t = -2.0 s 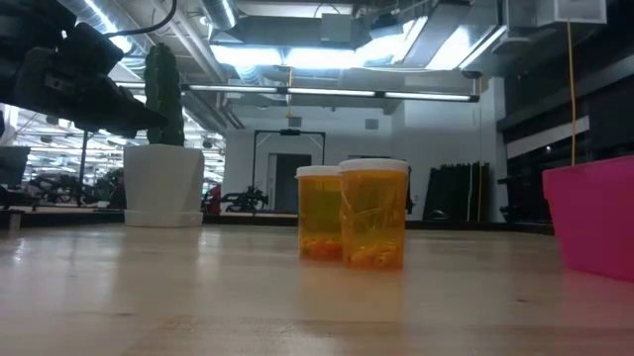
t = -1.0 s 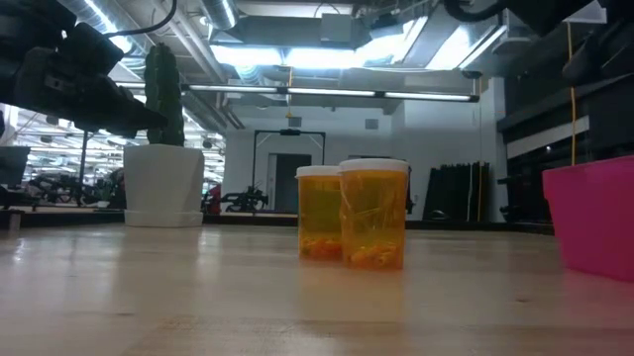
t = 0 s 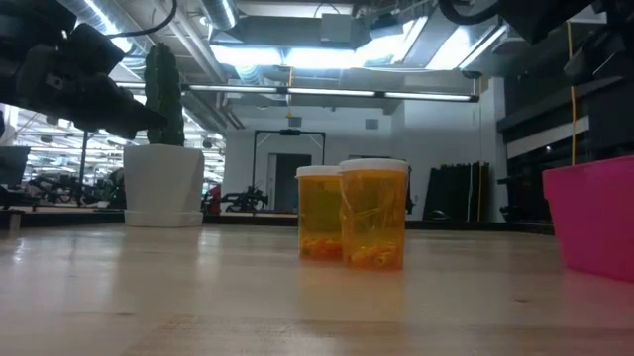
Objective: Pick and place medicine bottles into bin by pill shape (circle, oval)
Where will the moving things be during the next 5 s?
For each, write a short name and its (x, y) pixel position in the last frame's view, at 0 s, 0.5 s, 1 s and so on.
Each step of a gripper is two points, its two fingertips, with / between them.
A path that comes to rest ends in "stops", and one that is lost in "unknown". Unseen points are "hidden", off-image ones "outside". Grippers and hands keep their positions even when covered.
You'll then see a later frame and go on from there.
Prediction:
amber bottle with oval pills: (373, 214) (373, 214) (373, 214) (373, 214) (372, 214) (363, 213) (355, 213) stops
robot's right gripper: outside outside outside (521, 38)/(488, 67) (473, 140)/(455, 148) (433, 234)/(425, 231) (391, 234)/(394, 232) (360, 214)/(367, 218) (330, 195)/(352, 203) (348, 207)/(368, 209) (332, 218)/(353, 217)

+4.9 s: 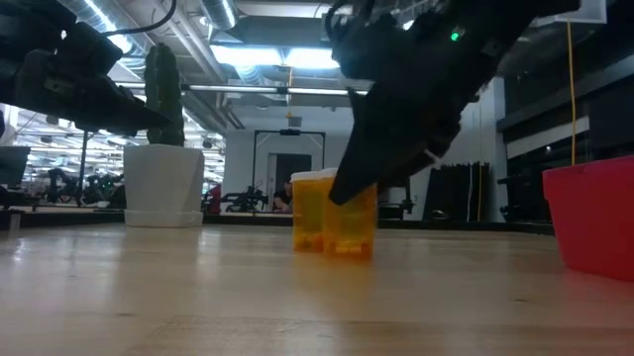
amber bottle with oval pills: (350, 213) (353, 213) (365, 213) (440, 105) (603, 17) hidden hidden hidden hidden hidden hidden
robot's right gripper: (333, 205)/(354, 206) (326, 217)/(347, 216) (337, 221)/(354, 221) (414, 110)/(418, 122) (612, 15)/(603, 37) outside outside outside (488, 88)/(476, 119) (385, 149)/(399, 150) (355, 225)/(361, 221)

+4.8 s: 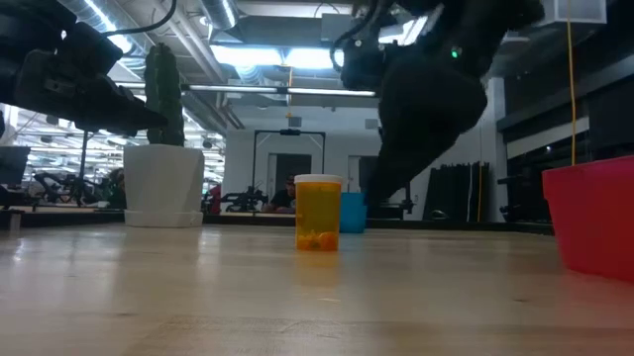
amber bottle with round pills: (318, 213) (318, 213) (316, 213) (316, 212) (353, 167) (459, 62) (588, 20) hidden hidden hidden hidden
robot's right gripper: (368, 209)/(372, 206) (330, 217)/(337, 213) (305, 211)/(315, 209) (301, 209)/(310, 208) (327, 172)/(335, 182) (440, 25)/(436, 56) outside/(567, 46) outside outside outside outside

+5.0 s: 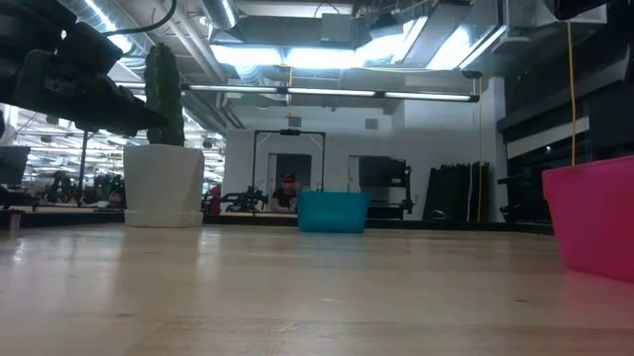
robot's right gripper: outside outside outside outside outside (453, 79)/(468, 100) (408, 146)/(424, 140) (435, 115)/(443, 113) (452, 86)/(449, 97) (474, 94)/(463, 106) (486, 111)/(472, 121)

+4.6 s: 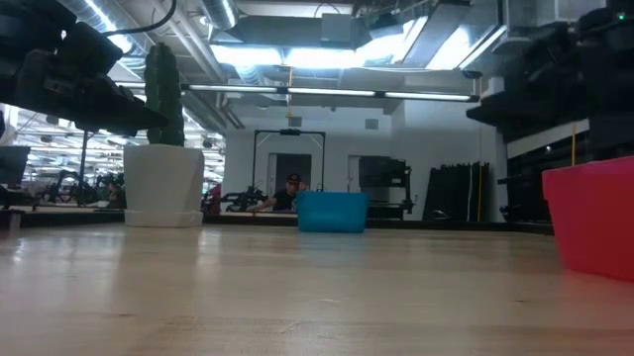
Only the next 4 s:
robot's right gripper: (480, 101)/(467, 112) (487, 120)/(473, 130) (490, 141)/(477, 148) (502, 112)/(484, 120) stops

